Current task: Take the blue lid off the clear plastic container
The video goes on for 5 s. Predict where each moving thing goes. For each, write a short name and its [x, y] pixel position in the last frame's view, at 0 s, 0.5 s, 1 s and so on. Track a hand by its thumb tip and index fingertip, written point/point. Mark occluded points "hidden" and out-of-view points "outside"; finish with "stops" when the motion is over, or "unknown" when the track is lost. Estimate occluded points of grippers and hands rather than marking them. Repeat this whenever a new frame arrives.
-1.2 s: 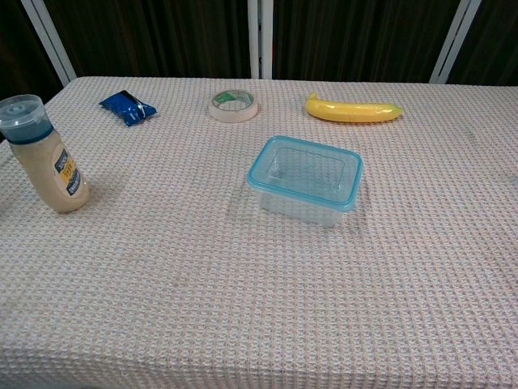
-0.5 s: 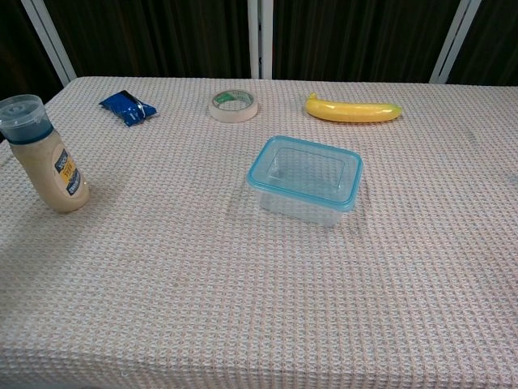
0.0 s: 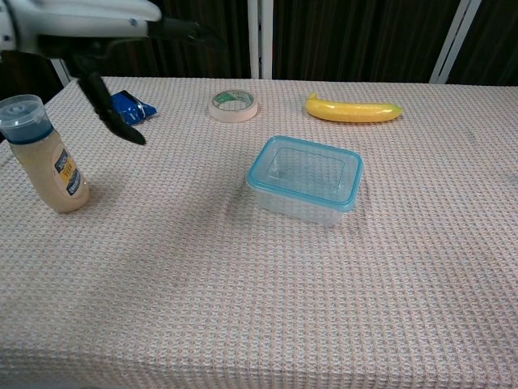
blue plastic lid: [305, 172] [305, 172] [305, 172] [307, 172] [314, 172] [317, 174] [316, 173] [314, 172] [313, 173] [311, 173] [309, 171]
clear plastic container: [303, 183] [303, 183] [303, 183] [305, 183] [312, 183] [316, 185] [315, 184] [313, 183] [311, 183] stops
left robot hand: [143, 142]/[223, 45] [246, 189]/[311, 119] [253, 197]/[305, 134] [265, 199]/[312, 137] [275, 201]/[316, 143] [279, 205]/[317, 146] [280, 205]/[316, 146] [278, 205]/[313, 146] [275, 206]/[312, 147] [273, 207]/[311, 147] [270, 208]/[308, 149]
right robot hand: outside outside outside outside [497, 188]/[484, 124] [395, 216]/[350, 157] [371, 220]/[326, 167] [366, 219]/[319, 163] [359, 214]/[313, 166] [354, 210]/[309, 166] [351, 202]/[308, 160]

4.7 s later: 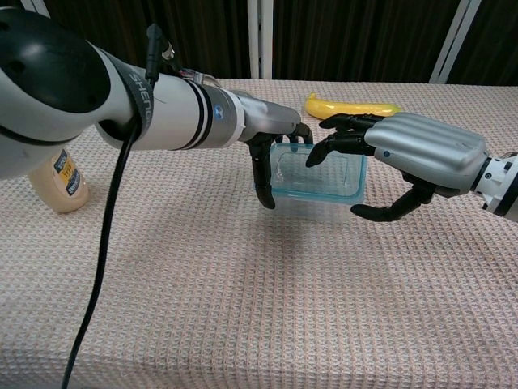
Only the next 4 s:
blue plastic lid: [310, 173] [308, 170] [309, 167] [313, 165] [312, 155] [316, 129] [362, 94] [387, 137] [402, 163]
left robot hand: [272, 207]/[310, 148] [269, 209]/[307, 149] [268, 210]/[308, 149] [269, 211]/[312, 146] [253, 199]/[299, 129] [208, 173]/[253, 98] [153, 141]/[189, 61] outside outside
right robot hand: [352, 209]/[308, 165] [350, 199]/[309, 158] [349, 191]/[314, 155] [345, 183]/[324, 163] [342, 167]/[335, 158] [347, 141]/[352, 136] [389, 98]/[397, 91] outside outside

